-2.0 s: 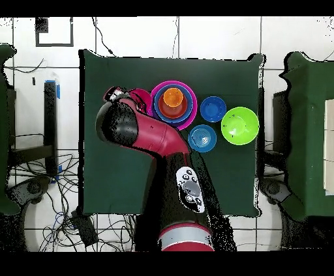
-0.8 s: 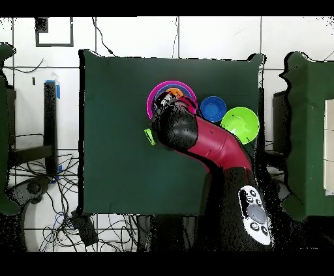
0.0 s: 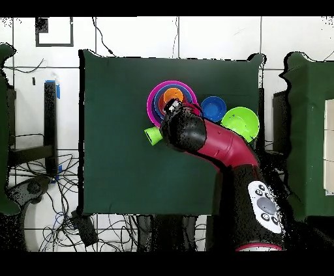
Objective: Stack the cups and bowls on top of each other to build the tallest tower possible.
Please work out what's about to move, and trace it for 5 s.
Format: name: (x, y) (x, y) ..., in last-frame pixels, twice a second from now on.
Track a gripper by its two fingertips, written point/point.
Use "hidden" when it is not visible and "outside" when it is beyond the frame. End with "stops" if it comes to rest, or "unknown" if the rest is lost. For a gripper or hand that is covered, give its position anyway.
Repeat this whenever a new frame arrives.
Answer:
pink cup: (188, 116) (182, 117) (178, 114) (180, 111) (183, 107) (182, 104) (176, 103) (173, 102) (172, 102) (172, 101) (172, 96)
orange cup: (173, 97) (173, 97) (173, 97) (173, 97) (173, 97) (172, 97) (169, 95) (168, 95) (167, 94) (167, 94) hidden
gripper: (182, 106)/(182, 106) (176, 108)/(176, 108) (172, 104)/(172, 104) (172, 102)/(172, 102) (176, 98)/(176, 98) (175, 96)/(175, 96) (167, 95)/(167, 95) (164, 93)/(164, 93) (163, 93)/(163, 93) (163, 92)/(163, 92) (164, 87)/(164, 87)

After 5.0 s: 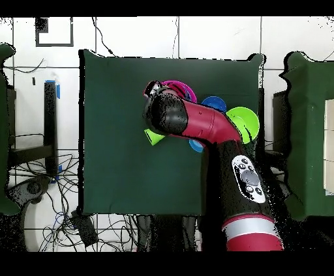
pink cup: (172, 96) (179, 96) (182, 95) (178, 96) (176, 97) stops
gripper: (164, 87)/(164, 87) (171, 86)/(171, 86) (177, 87)/(177, 87) (173, 91)/(173, 91) (171, 91)/(171, 91) (168, 87)/(175, 92) (167, 86)/(176, 93) (166, 86)/(175, 93) (167, 85)/(177, 91) (173, 84)/(184, 91) (174, 81)/(186, 89)

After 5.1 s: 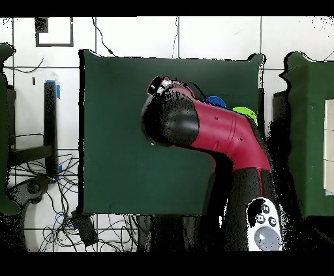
gripper: (170, 82)/(182, 89) (154, 82)/(165, 90) (147, 82)/(159, 89) (153, 87)/(163, 94) (157, 93)/(167, 100) (154, 98)/(163, 106) (150, 104)/(158, 112) (151, 109)/(159, 117) (153, 112)/(160, 120) stops

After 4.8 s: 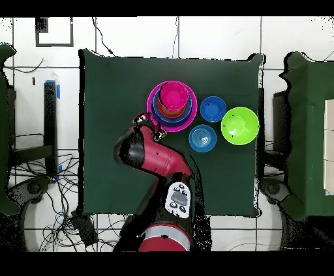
gripper: (154, 113)/(161, 121) (155, 115)/(162, 123) (152, 121)/(159, 129) (140, 121)/(147, 129) (136, 121)/(142, 129) (145, 125)/(151, 133) (158, 131)/(163, 140) (157, 134)/(162, 143) (154, 135)/(159, 144) (158, 137)/(162, 146) (159, 135)/(164, 144)

